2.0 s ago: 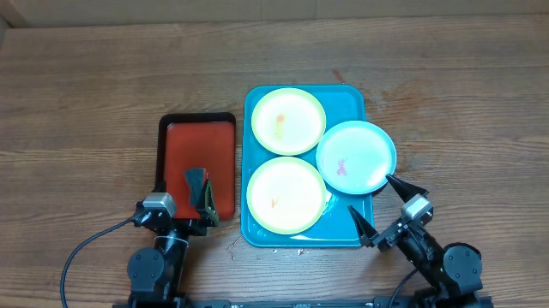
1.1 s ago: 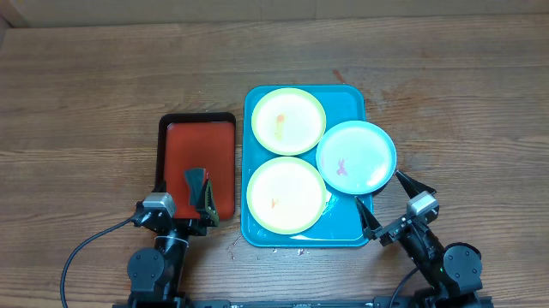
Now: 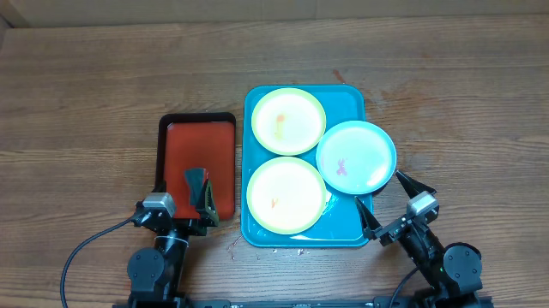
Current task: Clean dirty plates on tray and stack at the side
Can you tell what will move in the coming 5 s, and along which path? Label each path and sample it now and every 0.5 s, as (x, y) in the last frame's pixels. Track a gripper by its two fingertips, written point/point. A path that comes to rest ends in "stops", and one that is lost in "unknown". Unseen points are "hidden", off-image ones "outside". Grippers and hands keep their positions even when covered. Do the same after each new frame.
robot's left gripper: (165, 181)/(206, 181) (165, 181)/(206, 181) (165, 181)/(206, 181) (165, 182)/(205, 180) (176, 181)/(214, 182) (165, 175)/(210, 174) (168, 176)/(213, 168) (171, 177)/(215, 168) (166, 178)/(209, 167) (172, 192)/(203, 177) (196, 195)/(197, 195)
robot's right gripper: (356, 197)/(396, 173) (356, 197)/(396, 173) (356, 197)/(396, 173) (356, 197)/(396, 173) (354, 199)/(392, 174) (365, 189)/(406, 163) (346, 163)/(381, 151) (320, 198)/(344, 195) (322, 196)/(322, 196) (324, 190)/(324, 190) (324, 190)/(325, 190)

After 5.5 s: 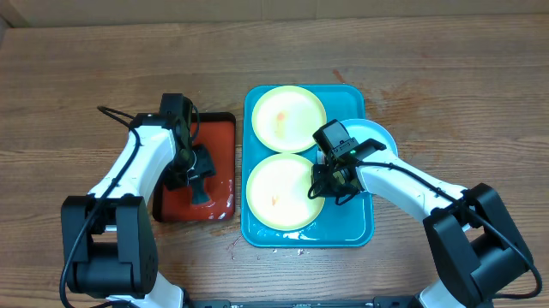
yellow plate: (286, 192) (286, 192) (286, 192) (286, 190) (289, 184) (290, 182) (290, 182) (290, 179) (292, 181) (292, 186) (288, 188)
yellow plate: (289, 120) (289, 120) (289, 120) (289, 118) (290, 111) stops
light blue plate: (358, 156) (358, 156) (358, 156) (358, 155) (361, 150) (362, 149) stops
green and red sponge: (197, 187) (199, 188) (204, 190) (204, 193) (234, 168) (293, 181) (269, 192) (276, 173) (304, 178) (299, 197) (265, 193)
robot's left gripper: (184, 184)/(207, 175) (199, 183)/(203, 182) (193, 183)/(209, 177) (206, 196)/(206, 196) (218, 157)/(218, 157) (296, 176)/(297, 176) (261, 193)/(261, 193) (275, 168)/(275, 168) (312, 174)/(312, 174) (302, 202)/(302, 202) (252, 190)/(252, 190)

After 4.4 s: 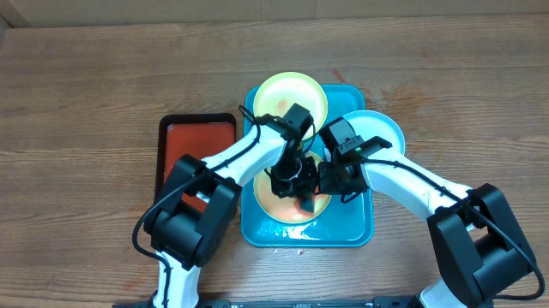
yellow plate: (293, 186) (288, 188) (288, 186) (289, 189) (290, 191) (292, 192) (278, 158) (235, 140) (213, 132) (211, 122) (211, 124)
green and red sponge: (305, 197) (265, 197) (270, 177) (288, 188) (295, 196) (218, 185) (164, 184) (160, 184) (163, 187) (176, 192) (181, 193)
robot's left gripper: (307, 199)/(307, 199) (256, 195)/(256, 195) (277, 165)/(278, 165) (317, 176)/(318, 176) (301, 200)/(301, 200) (223, 172)/(223, 172) (148, 180)/(149, 180) (150, 179)/(151, 179) (157, 183)/(158, 182) (170, 184)/(170, 184) (173, 199)/(190, 189)
robot's right gripper: (331, 187)/(331, 187) (327, 189)/(327, 189) (328, 188)/(329, 188) (331, 188)/(331, 188) (328, 190)/(329, 190) (329, 190)/(329, 190) (327, 160)/(327, 160) (268, 128)/(268, 128) (256, 120)/(256, 120) stops

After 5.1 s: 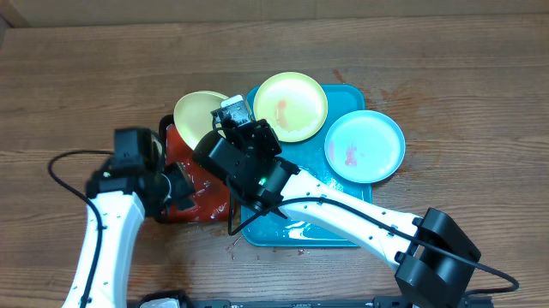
yellow plate: (211, 125) (202, 139) (203, 139) (205, 139) (205, 135) (204, 131) (212, 129) (224, 128) (350, 99) (465, 112) (444, 158)
robot's left gripper: (171, 197)/(190, 185) (146, 177)/(177, 158) (125, 174)/(168, 146) stops
robot's right gripper: (257, 120)/(257, 120) (245, 131)/(245, 131) (243, 134)/(244, 134) (244, 134)/(244, 134) (244, 134)/(244, 134) (244, 126)/(244, 126) (246, 122)/(246, 122) (259, 123)/(259, 123) (392, 81)/(392, 81) (512, 161)/(512, 161) (455, 191)/(456, 193)

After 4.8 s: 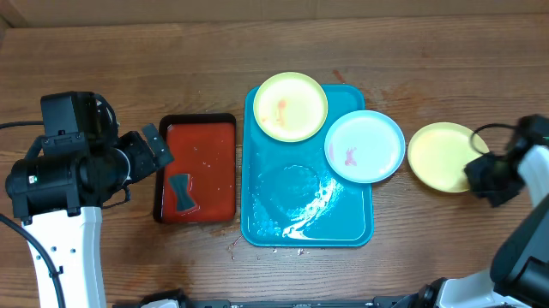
yellow plate: (449, 157) (437, 158) (428, 159) stops
light blue plate: (365, 146) (365, 146) (365, 146) (361, 149) (338, 164) (316, 178) stops
robot's left gripper: (123, 174)/(166, 147) (123, 174)/(166, 147) (123, 174)/(166, 147) (123, 174)/(166, 147) (123, 174)/(166, 147) (123, 174)/(166, 147) (160, 181)/(191, 167) (176, 192)/(185, 188) (169, 184)/(184, 178) (176, 197)/(181, 194) (175, 186)/(176, 186)
robot's right gripper: (471, 191)/(471, 191) (435, 160)/(458, 180) (396, 134)/(418, 143) (402, 158)/(402, 158) (381, 164)/(381, 164) (350, 178)/(364, 182) (354, 164)/(367, 166) (354, 166)/(368, 167) (354, 166)/(369, 167) (354, 168)/(369, 169) (360, 163)/(374, 165)

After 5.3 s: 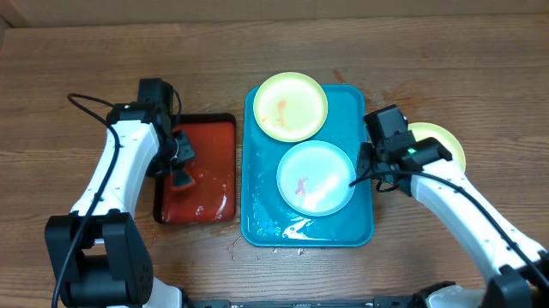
green and red sponge: (180, 174) (189, 177) (192, 168) (210, 182) (247, 168) (284, 155) (309, 167) (299, 171) (306, 164) (324, 177) (315, 189)
robot's left gripper: (175, 165)/(176, 165) (186, 175)/(186, 174) (194, 159)/(194, 158) (200, 182)/(200, 182) (189, 150)/(189, 150) (233, 141)/(234, 141) (307, 164)/(307, 164) (273, 169)/(273, 169) (319, 155)/(319, 155) (335, 175)/(335, 175) (305, 186)/(306, 186)
robot's right gripper: (367, 163)/(380, 166) (361, 165)/(376, 168) (347, 173)/(350, 173) stops

